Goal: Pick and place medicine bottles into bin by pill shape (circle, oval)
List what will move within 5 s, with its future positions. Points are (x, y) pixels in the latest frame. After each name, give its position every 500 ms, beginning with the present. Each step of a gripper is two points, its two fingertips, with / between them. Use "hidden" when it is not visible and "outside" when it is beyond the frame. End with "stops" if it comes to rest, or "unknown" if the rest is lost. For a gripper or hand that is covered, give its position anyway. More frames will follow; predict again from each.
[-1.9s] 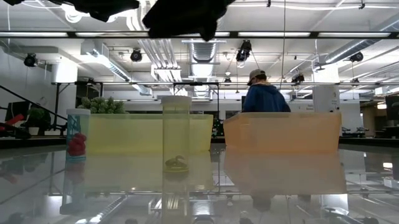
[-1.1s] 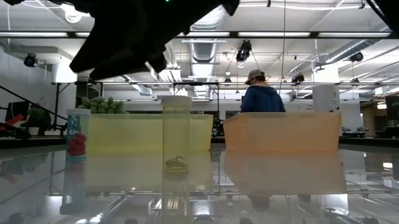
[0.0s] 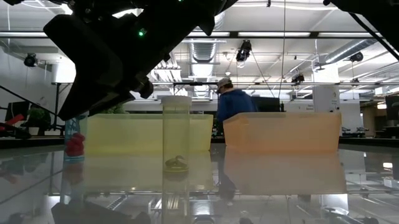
blue bottle with red pills: (76, 135) (82, 124) (128, 90) (209, 70) (255, 93) (252, 129) hidden hidden hidden hidden hidden
robot's left gripper: (135, 3)/outside (135, 3)/outside (135, 3)/outside (135, 3)/outside (135, 3)/outside (135, 3)/outside (135, 3)/outside (135, 3)/outside (135, 3)/outside (135, 3)/outside (143, 5)/outside
robot's right gripper: (71, 111)/(81, 111) (77, 102)/(86, 103) (117, 74)/(123, 76) (193, 61)/(198, 62) (238, 83)/(243, 83) (241, 109)/(245, 108) (241, 119)/(246, 119) (239, 119)/(246, 118) (236, 95)/(245, 97) (243, 55)/(247, 61) (250, 16)/(246, 25)

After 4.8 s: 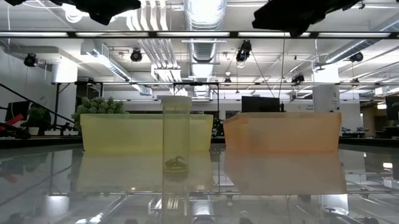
yellow pill bottle with white cap: (176, 135) (176, 135) (176, 135) (176, 135) (176, 135) (176, 135) (176, 135) (176, 135) (176, 135) (104, 152) (47, 166)
robot's left gripper: (136, 3)/outside (157, 11)/(154, 1) outside outside (201, 7)/outside (184, 40)/(182, 8) (186, 80)/(187, 55) (179, 104)/(179, 91) (182, 99)/(182, 91) (178, 100)/(178, 98) (147, 65)/(147, 62)
robot's right gripper: (241, 23)/(240, 30) outside/(260, 7) (275, 4)/(268, 11) outside stops

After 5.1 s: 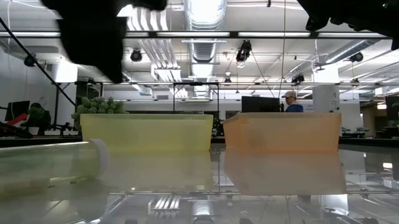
yellow pill bottle with white cap: (47, 166) (47, 166) (47, 166) (47, 166) (47, 166) (48, 165) (81, 127) (179, 15) (178, 25) (170, 43) (163, 59)
robot's left gripper: (121, 71)/(121, 70) (96, 10)/(96, 10) (52, 65)/(52, 65) (43, 88)/(50, 85) (42, 140)/(75, 128) (46, 165)/(73, 157) (56, 162)/(67, 158) (183, 22)/(187, 17) (199, 16)/(200, 14) (174, 39)/(175, 39) (161, 57)/(161, 58)
robot's right gripper: outside outside outside outside outside outside outside outside (274, 1)/(270, 7) (236, 19)/(237, 24) (195, 36)/(198, 40)

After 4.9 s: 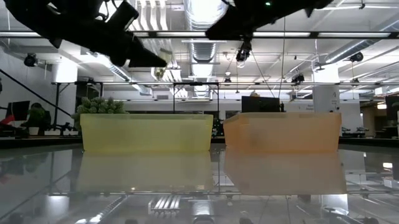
yellow pill bottle with white cap: (163, 59) (163, 56) (163, 53) (163, 51) (163, 51) (163, 51) (163, 51) (165, 67) (157, 93) (145, 118) hidden
robot's left gripper: (161, 58)/(161, 59) (161, 48)/(161, 49) (161, 50)/(161, 50) (162, 45)/(162, 46) (162, 45)/(162, 46) (162, 45)/(162, 46) (161, 47)/(162, 48) (145, 49)/(145, 52) (139, 33)/(140, 34) stops
robot's right gripper: (200, 37)/(203, 40) (169, 38)/(175, 43) (160, 38)/(166, 42) (159, 38)/(165, 42) (157, 39)/(162, 42) (158, 39)/(161, 41) (158, 39)/(161, 41) (164, 50)/(168, 53) (148, 81)/(153, 83) (134, 109)/(139, 110) (137, 116)/(142, 117)

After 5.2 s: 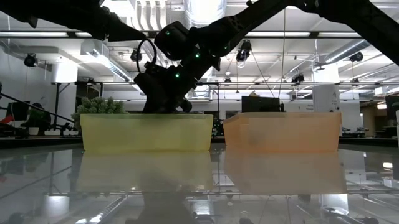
robot's right gripper: (138, 117)/(143, 118) (137, 117)/(145, 119) (142, 114)/(151, 115) (179, 74)/(185, 78) (241, 33)/(250, 43) (319, 42)/(328, 46) (352, 68)/(371, 73) (378, 101)/outside (381, 111)/outside (380, 114)/(398, 117) (380, 114)/(393, 116)

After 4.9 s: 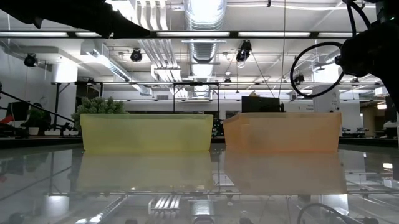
clear whitish pill bottle: hidden (304, 14) hidden hidden hidden hidden hidden hidden hidden hidden (239, 6)
robot's right gripper: (382, 115)/(395, 117) (294, 10)/(297, 33) outside outside outside outside outside outside outside outside outside

